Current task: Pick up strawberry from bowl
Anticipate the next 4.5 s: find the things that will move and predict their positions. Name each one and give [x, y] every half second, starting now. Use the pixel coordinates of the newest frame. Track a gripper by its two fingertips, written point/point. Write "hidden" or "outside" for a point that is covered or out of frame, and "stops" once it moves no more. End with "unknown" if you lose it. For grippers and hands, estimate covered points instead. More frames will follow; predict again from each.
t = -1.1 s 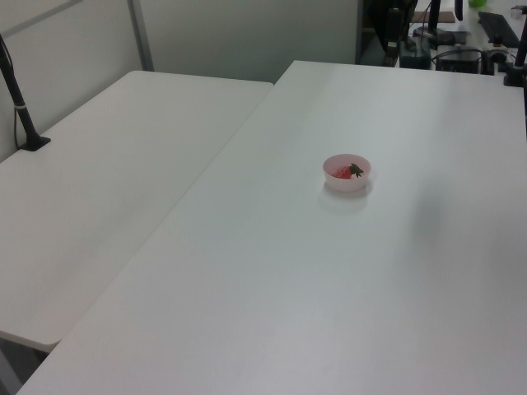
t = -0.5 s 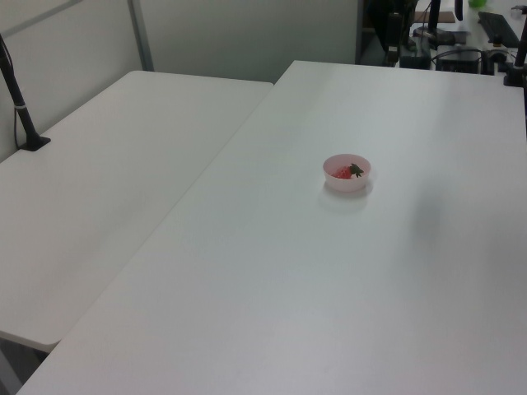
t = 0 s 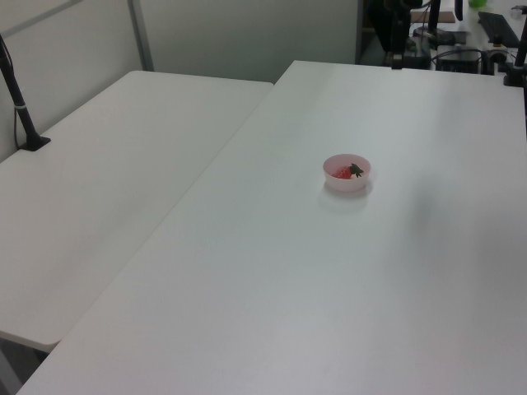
red strawberry: [347, 174] [347, 174] [347, 174] [347, 174] [347, 174] [346, 174] [344, 171] [345, 147] [350, 138] [356, 146]
gripper: [400, 52]/[396, 68] [375, 84]/[367, 101] [362, 131]/[347, 146] [354, 161]/[339, 174] [354, 165]/[339, 178] [350, 170]/[341, 179] [349, 169]/[340, 178] [345, 148]/[336, 156] [357, 121]/[351, 129] [360, 145]/[357, 153]

